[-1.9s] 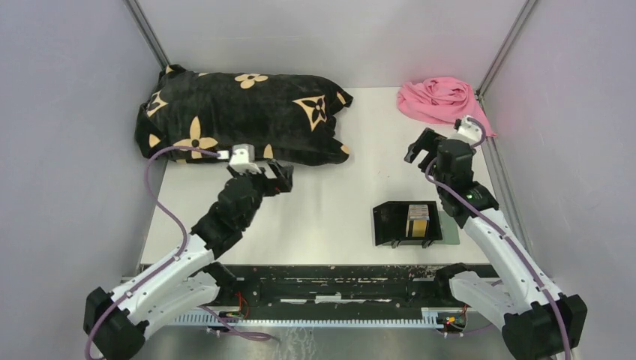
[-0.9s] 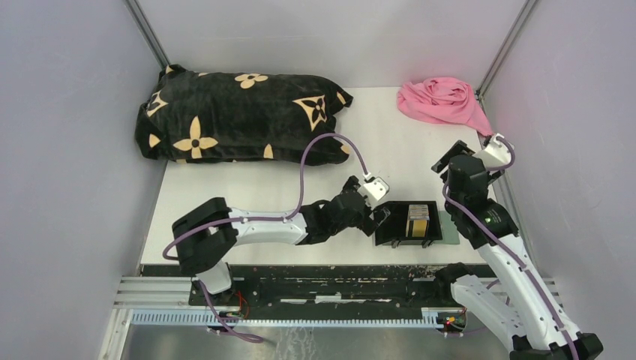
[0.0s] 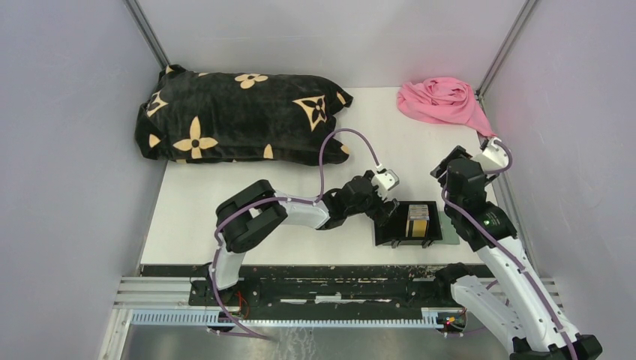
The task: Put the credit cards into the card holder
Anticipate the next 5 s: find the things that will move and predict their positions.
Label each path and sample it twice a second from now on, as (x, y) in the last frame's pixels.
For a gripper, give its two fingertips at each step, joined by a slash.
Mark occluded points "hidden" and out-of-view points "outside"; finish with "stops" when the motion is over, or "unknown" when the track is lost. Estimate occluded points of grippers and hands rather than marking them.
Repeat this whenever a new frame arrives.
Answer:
black tray with stack of cards: (406, 223) (406, 222) (387, 207) (368, 191) (357, 191) (343, 190) stops
robot's left gripper: (380, 193)/(395, 211) (383, 195)/(393, 207) (371, 198)/(377, 203) (345, 195)/(347, 195) (338, 204)/(339, 204) (325, 208)/(327, 207) (321, 208)/(323, 207) (320, 200)/(336, 195) (326, 196)/(342, 192) stops
robot's right gripper: (444, 160)/(464, 173) (443, 165)/(457, 174) (443, 167)/(454, 174) (439, 174)/(450, 180) (442, 190)/(454, 198) (446, 198)/(463, 219) (440, 203)/(455, 226) (438, 203)/(452, 227) (440, 210)/(455, 234) (441, 212)/(456, 237) (438, 214)/(453, 239)

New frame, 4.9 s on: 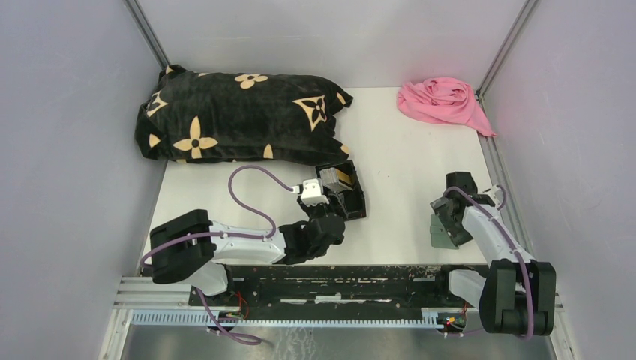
green card holder: (444, 232) (445, 229) (439, 222) (414, 212) (389, 210) (382, 212) stops
robot's left gripper: (324, 197)/(341, 194) (325, 195)/(342, 193) (325, 193)/(343, 192) (324, 197)/(342, 196) (320, 202)/(339, 202) (321, 205)/(339, 205) (322, 207)/(340, 207) stops
robot's right gripper: (438, 214)/(453, 239) (438, 212)/(454, 236) (431, 208)/(450, 226) (405, 200)/(425, 213) (371, 196)/(393, 209) (370, 195)/(394, 208) (372, 206)/(396, 212) (366, 210)/(387, 211) (363, 208)/(381, 208) (364, 210)/(382, 207) (361, 208)/(377, 204)

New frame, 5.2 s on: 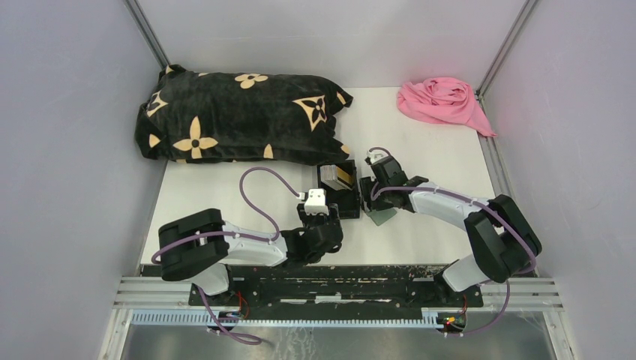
green card holder: (380, 208) (376, 210) (375, 218) (378, 226) (375, 228) (371, 227) (366, 226) (361, 225) (355, 219) (341, 211) (323, 208)
robot's left gripper: (319, 210)/(337, 210) (318, 210)/(336, 209) (316, 210)/(335, 210) (319, 206)/(340, 206) (331, 205)/(355, 208) (336, 209)/(360, 209) (341, 217)/(358, 213) (351, 218)/(354, 217) (351, 213)/(352, 213) (340, 207)/(341, 206) (312, 203)/(313, 202)
robot's right gripper: (362, 207)/(376, 204) (367, 207)/(371, 206) (369, 213)/(369, 213) (378, 221)/(378, 221) (375, 220)/(375, 220) (369, 223)/(369, 223) (363, 223)/(363, 223) (359, 221)/(359, 221) (360, 218)/(360, 218) (365, 216)/(365, 216) (352, 206)/(370, 199)

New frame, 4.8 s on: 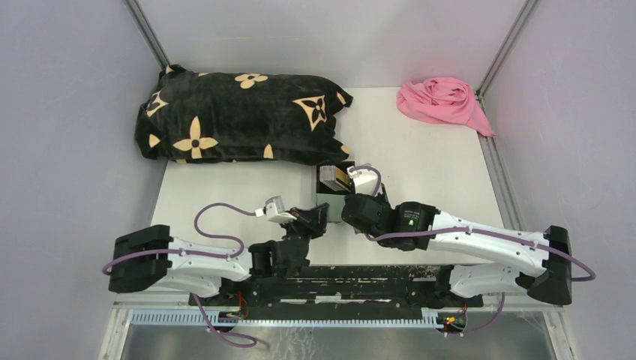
black tray with stack of cards: (337, 191) (337, 191) (337, 191) (340, 192) (354, 188) (368, 180) (374, 173) stops
green card holder: (332, 208) (310, 209) (299, 211) (292, 214) (291, 219) (303, 220) (309, 219) (318, 222) (320, 225) stops
robot's left gripper: (324, 204)/(325, 203) (301, 204)/(302, 204) (291, 207)/(292, 207) (285, 210)/(285, 209) (284, 215)/(285, 214) (295, 215)/(296, 215) (300, 215)/(301, 215) (308, 217)/(314, 214) (298, 225)/(322, 220) (282, 223)/(304, 221) (268, 220)/(298, 222)
robot's right gripper: (356, 214)/(372, 208) (356, 198)/(374, 192) (348, 195)/(363, 191) (357, 191)/(360, 190) (371, 189)/(374, 188) (387, 183)/(390, 183) (388, 178)/(396, 178) (385, 171)/(404, 172) (371, 180)/(392, 177) (353, 199)/(367, 196) (347, 217)/(358, 213)

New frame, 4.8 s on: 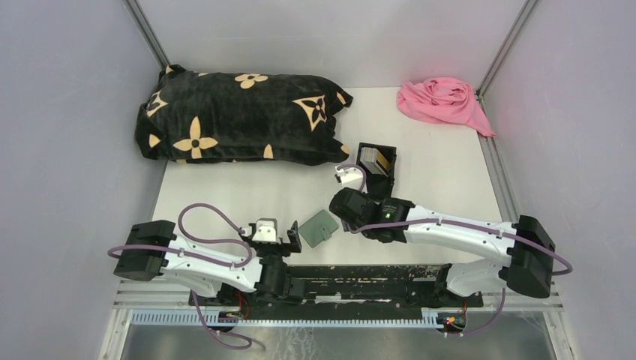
green card holder: (319, 228) (319, 228) (319, 228) (319, 228) (318, 228) (317, 230) (316, 229) (316, 227) (316, 220) (321, 213) (321, 214)
robot's left gripper: (264, 218)/(293, 219) (289, 222)/(308, 216) (339, 223)/(328, 202) (294, 157)/(282, 142) (301, 186)/(307, 184) (302, 207)/(302, 207) (304, 213)/(304, 213) (304, 218)/(304, 218) (305, 212)/(305, 212) (308, 207)/(308, 207) (301, 212)/(301, 212)
robot's right gripper: (345, 215)/(356, 212) (352, 215)/(364, 211) (354, 209)/(367, 205) (354, 205)/(367, 202) (341, 211)/(353, 208) (339, 222)/(339, 222) (337, 229)/(337, 229) (334, 227)/(334, 227) (332, 214)/(332, 214) (333, 202)/(333, 202) (332, 201)/(338, 199)

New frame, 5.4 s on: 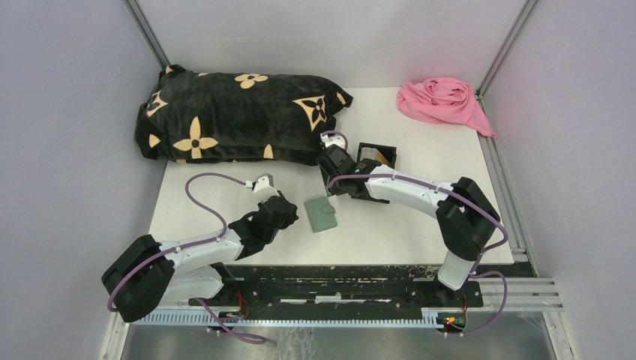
robot's left gripper: (295, 206)/(295, 206) (302, 201)/(302, 201) (331, 178)/(331, 178) (353, 175)/(353, 175) (357, 176)/(357, 176) (358, 176)/(358, 176) (358, 176)/(358, 176) (357, 178)/(357, 178) (358, 177)/(358, 177) (356, 178)/(356, 178) (353, 180)/(353, 180)
robot's right gripper: (331, 187)/(344, 183) (356, 164)/(373, 163) (369, 158)/(386, 159) (370, 155)/(386, 157) (368, 154)/(380, 157) (369, 153)/(377, 155) (369, 152)/(375, 154) (370, 153)/(374, 153) (373, 150)/(375, 150) (380, 149)/(380, 149) (386, 149)/(386, 149)

